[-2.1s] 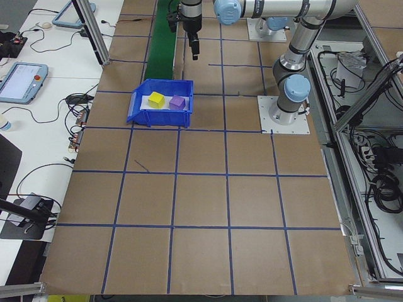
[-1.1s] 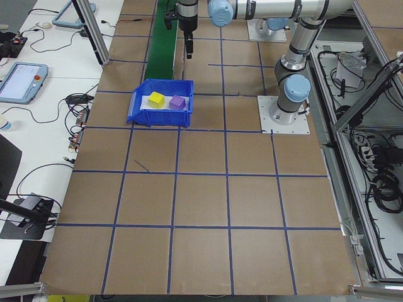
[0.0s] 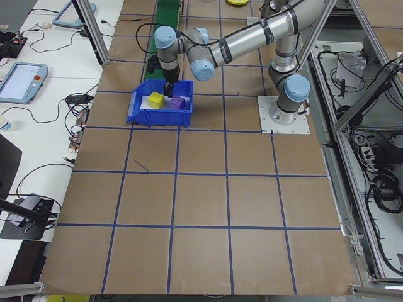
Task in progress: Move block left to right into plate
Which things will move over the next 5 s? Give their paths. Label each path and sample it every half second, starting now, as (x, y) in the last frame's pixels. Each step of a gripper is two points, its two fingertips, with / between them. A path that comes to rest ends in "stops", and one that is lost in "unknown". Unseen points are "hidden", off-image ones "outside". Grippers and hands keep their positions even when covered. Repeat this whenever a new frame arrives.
purple block: (178, 103) (178, 103) (178, 103) (176, 103) (171, 100) (165, 91) (157, 68) (152, 56) (154, 62) stops
robot's left gripper: (171, 97)/(176, 83) (171, 101)/(178, 88) (169, 107)/(176, 94) (174, 109)/(180, 96) (177, 107)/(179, 103) (163, 95)/(165, 91) (155, 63)/(156, 59) (151, 59)/(151, 53) (155, 69)/(156, 54) (157, 69)/(157, 55) (154, 77)/(157, 65)

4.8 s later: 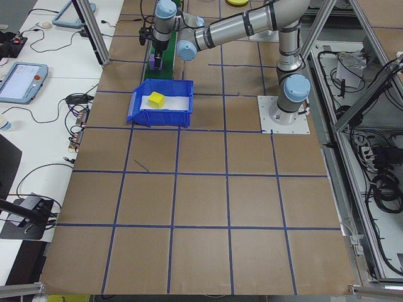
purple block: (156, 62) hidden hidden hidden hidden (159, 42) (160, 38) (160, 35) (160, 33) (161, 30) (161, 26)
robot's left gripper: (155, 71)/(157, 58) (153, 89)/(156, 77) (152, 98)/(158, 86) (151, 102)/(159, 90) (152, 103)/(162, 92) (155, 102)/(164, 91) (153, 102)/(163, 91) (153, 105)/(163, 94) stops

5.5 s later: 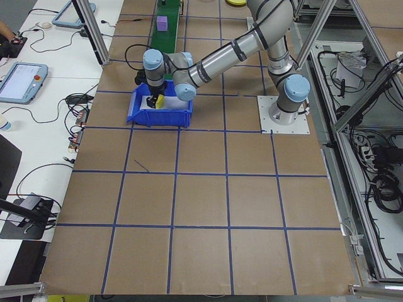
yellow block: (156, 101) (151, 93) (149, 83) (152, 67) (154, 55) (154, 60) (154, 64) (155, 59) (155, 56) (155, 54) (157, 48)
robot's left gripper: (156, 106)/(161, 99) (153, 103)/(158, 96) (148, 76)/(152, 69) (154, 55)/(158, 48) (155, 61)/(159, 52) (153, 71)/(159, 59) (156, 67)/(162, 55) (176, 68)/(180, 56) (186, 66)/(188, 53) (184, 58)/(188, 46) (187, 57)/(190, 45)
robot's right gripper: (161, 7)/(163, 2) (157, 13)/(159, 9) (162, 16)/(164, 13) (162, 16)/(163, 13) (162, 14)/(163, 12) outside outside outside outside outside outside

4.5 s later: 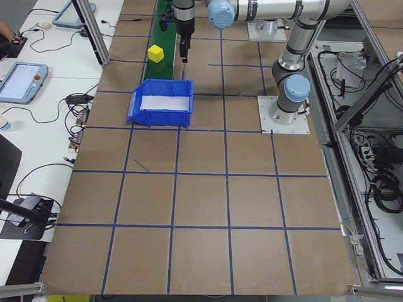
yellow block: (156, 53) (157, 48) (157, 45) (158, 41) (158, 37) (159, 34) (159, 31) (160, 28) (160, 25) (161, 23) (161, 20)
robot's right gripper: outside outside (161, 8)/(164, 4) (157, 11)/(161, 9) (157, 12)/(161, 11) (156, 13)/(161, 12) (156, 14)/(161, 13) (156, 15)/(161, 14) (156, 16)/(162, 15) (157, 18)/(163, 17) (158, 21)/(162, 20)

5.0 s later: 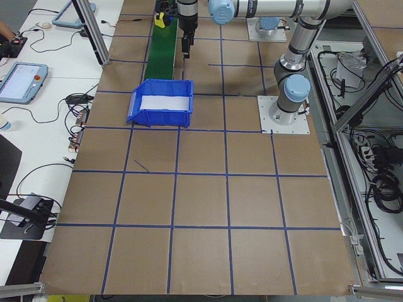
robot's right gripper: (158, 21)/(163, 20) (161, 16)/(162, 15) outside outside outside outside outside outside outside outside outside

